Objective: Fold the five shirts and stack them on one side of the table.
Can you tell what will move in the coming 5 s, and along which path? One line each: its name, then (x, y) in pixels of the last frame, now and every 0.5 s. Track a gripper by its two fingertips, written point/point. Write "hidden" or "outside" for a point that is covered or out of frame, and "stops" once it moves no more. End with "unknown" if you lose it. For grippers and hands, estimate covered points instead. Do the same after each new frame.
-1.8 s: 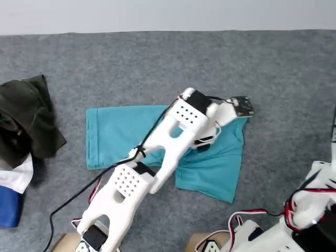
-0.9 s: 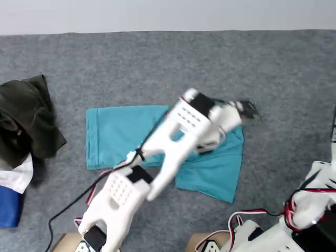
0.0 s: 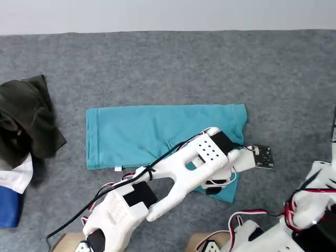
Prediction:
teal shirt: (171, 143) (169, 141) (166, 138) (163, 136) (162, 135) stops
left gripper: (213, 193)/(208, 183) (213, 180)/(209, 177) (202, 158)/(199, 156) (192, 137)/(188, 134) (186, 125)/(179, 121) (183, 138)/(176, 134) (178, 141)/(172, 137) (173, 129)/(166, 125) (110, 122)/(97, 119) (95, 137)/(77, 132) (98, 132)/(82, 128)
right gripper: (318, 172)/(326, 174) (318, 172)/(326, 174) (318, 172)/(326, 174) (318, 172)/(326, 174) (318, 172)/(326, 174) (318, 172)/(326, 174) (318, 172)/(325, 174) (318, 172)/(325, 174) (309, 168)/(316, 170) (306, 166)/(313, 168) (306, 166)/(313, 168)

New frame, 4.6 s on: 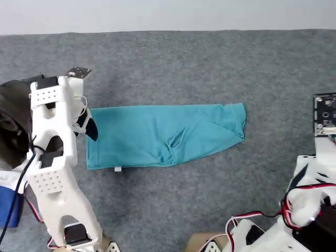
teal shirt: (162, 135) (160, 133) (159, 132) (157, 130) (173, 131) (184, 131) (186, 130) (188, 130) stops
left gripper: (96, 140)/(76, 135) (99, 130)/(84, 126) (101, 120)/(92, 117) (104, 110)/(100, 109) (163, 115)/(158, 113) (201, 118)/(196, 115) (209, 116)/(204, 112) (218, 115)/(212, 110) (191, 112)/(184, 108) (141, 109)/(133, 106) (98, 125)/(90, 124)
right gripper: (306, 166)/(313, 168) (306, 166)/(313, 168) (306, 166)/(313, 168) (306, 166)/(313, 168) (306, 166)/(313, 168) (305, 167)/(312, 169) (302, 170)/(310, 171) (300, 172)/(308, 174) (293, 167)/(300, 168) (282, 156)/(290, 157) (256, 143)/(266, 142)

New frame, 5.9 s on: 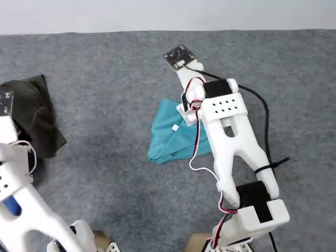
teal shirt: (189, 130) (189, 130) (189, 130) (189, 130) (190, 131) (191, 131) (193, 132) (196, 135) (196, 137) (196, 139) (193, 138)
left gripper: (29, 178)/(22, 180) (32, 179)/(25, 180) (35, 179)/(28, 180) (38, 180)/(31, 181) stops
right gripper: (193, 117)/(205, 111) (191, 116)/(201, 111) (189, 115)/(197, 111) (187, 114)/(193, 111) (199, 121)/(204, 118) (210, 129)/(215, 126) (219, 137)/(224, 134) (217, 146)/(223, 143) (194, 135)/(200, 131) (173, 125)/(179, 120) (164, 120)/(169, 115)

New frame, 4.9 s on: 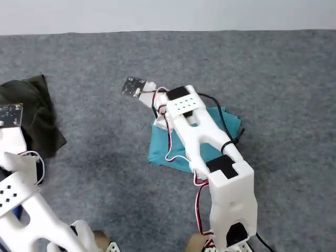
right gripper: (163, 121)/(168, 117) (165, 115)/(172, 109) (153, 107)/(159, 103) (186, 107)/(193, 102) (194, 123)/(201, 118) (203, 139)/(209, 135) (210, 149)/(217, 145) (216, 135)/(224, 132) (221, 121)/(232, 118) (221, 109)/(228, 106) (210, 104)/(216, 101)

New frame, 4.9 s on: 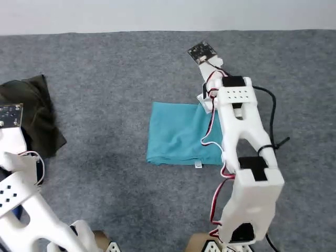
right gripper: (209, 105)/(215, 102) (213, 100)/(219, 97) (209, 115)/(215, 111) (212, 136)/(217, 133) (198, 144)/(204, 141) (180, 148)/(186, 144) (165, 155)/(171, 151) (169, 152)/(176, 148) (189, 114)/(195, 110) (181, 113)/(188, 109) (174, 112)/(180, 108)

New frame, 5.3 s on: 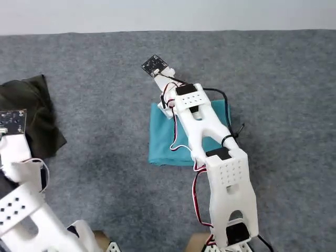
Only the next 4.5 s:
teal shirt: (191, 134) (191, 134) (191, 134) (191, 134) (191, 134) (191, 134) (207, 136) (235, 131) (250, 116) (250, 114)
right gripper: (169, 111)/(175, 107) (181, 111)/(192, 107) (191, 115)/(209, 112) (193, 129)/(226, 130) (195, 133)/(231, 135) (200, 133)/(223, 134) (219, 133)/(228, 132) (245, 125)/(252, 124) (260, 104)/(267, 100) (261, 88)/(275, 84)

